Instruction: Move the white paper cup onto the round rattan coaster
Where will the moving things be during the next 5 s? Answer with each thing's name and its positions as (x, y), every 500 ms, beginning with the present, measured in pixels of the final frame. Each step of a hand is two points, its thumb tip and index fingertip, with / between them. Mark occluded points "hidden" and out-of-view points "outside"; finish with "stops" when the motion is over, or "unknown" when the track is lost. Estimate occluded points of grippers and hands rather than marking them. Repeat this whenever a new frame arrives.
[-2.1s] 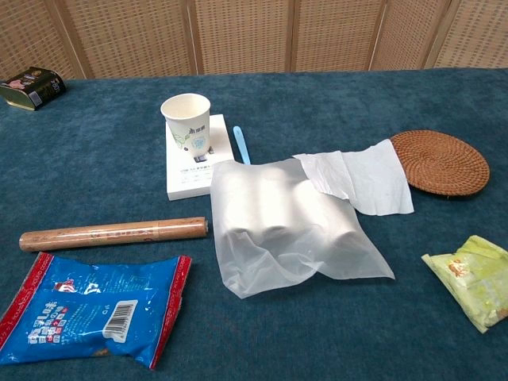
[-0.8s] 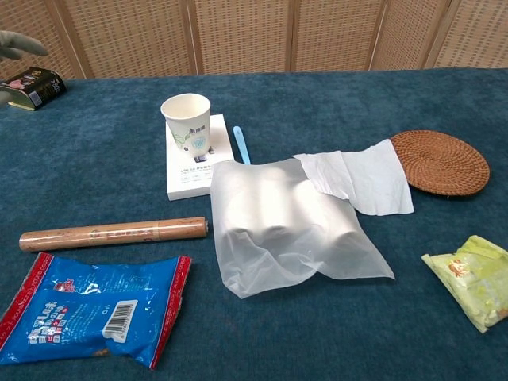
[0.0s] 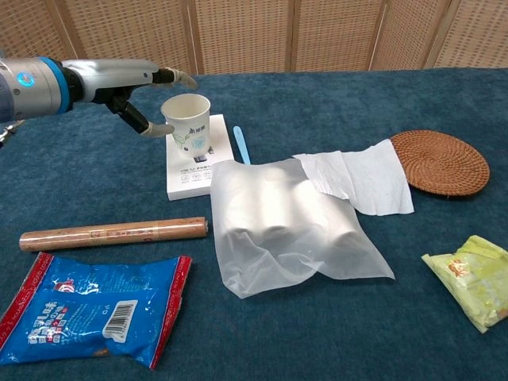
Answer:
white paper cup: (188, 125) (188, 125) (188, 128) (219, 91) (281, 82) (322, 113) (337, 129) (347, 130) stops
left robot hand: (173, 129)/(196, 87) (203, 131)/(222, 93) (209, 124)/(229, 98) (240, 83)/(259, 63) (305, 72)/(320, 53) (347, 107)/(360, 89) (357, 131)/(371, 102) (370, 118)/(386, 73) (343, 74)/(365, 21) outside outside

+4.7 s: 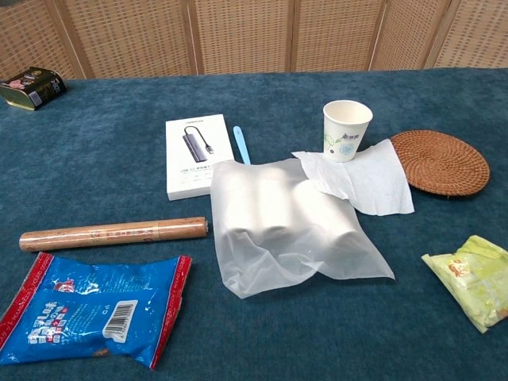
white paper cup: (346, 130) (346, 130) (346, 130) (346, 130) (345, 128) (352, 124) (384, 105) (450, 114) (461, 131) (460, 134) (459, 135)
right robot hand: outside (454, 111)/(413, 41) (403, 129)/(363, 73) (361, 144)/(324, 98) (356, 145)/(324, 100) (358, 135)/(335, 99) (392, 116)/(367, 80) (460, 127)/(428, 94) (472, 144)/(435, 110) (469, 147)/(432, 112) (471, 149)/(432, 108)

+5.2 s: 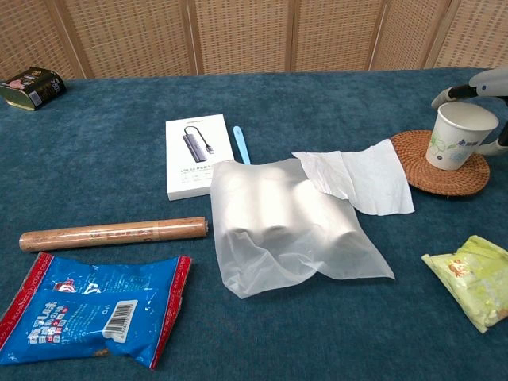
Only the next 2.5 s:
right robot hand: (475, 150)/(433, 106) (503, 145)/(460, 101) outside outside outside outside

